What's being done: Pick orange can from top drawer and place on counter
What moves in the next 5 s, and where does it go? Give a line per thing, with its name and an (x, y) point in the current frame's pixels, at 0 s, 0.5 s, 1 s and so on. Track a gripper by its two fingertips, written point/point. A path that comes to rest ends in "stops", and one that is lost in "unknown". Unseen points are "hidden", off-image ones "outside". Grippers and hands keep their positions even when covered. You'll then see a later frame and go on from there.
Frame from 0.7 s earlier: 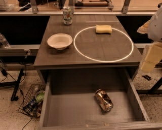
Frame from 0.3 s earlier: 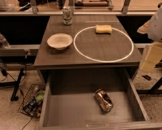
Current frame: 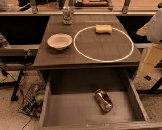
orange can: (104, 100) (104, 100) (104, 100) (104, 100) (104, 100) (104, 100) (104, 100) (104, 100) (105, 99) (107, 95) (113, 90)
robot gripper: (140, 75)/(137, 33) (133, 89)/(135, 51) (127, 97)/(132, 62) (121, 100)/(129, 68) (115, 101)/(124, 74) (104, 103)/(114, 80) (99, 106)/(109, 85) (97, 108)/(105, 88) (100, 106)/(107, 91) (104, 102)/(111, 92) (110, 97)/(117, 87)

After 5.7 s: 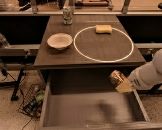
orange can: (121, 82) (126, 75) (122, 69) (117, 59) (114, 43) (109, 37) (103, 36) (100, 38) (104, 42) (109, 43) (111, 43)
robot gripper: (117, 90)/(126, 80) (122, 84)/(131, 73) (119, 78)/(127, 66) (113, 68)/(121, 57) (111, 51)/(117, 42) (104, 44)/(110, 37) (98, 43)/(104, 36) (95, 46)/(101, 38) (99, 49)/(105, 41) (102, 53)/(109, 44) (108, 53)/(118, 40)

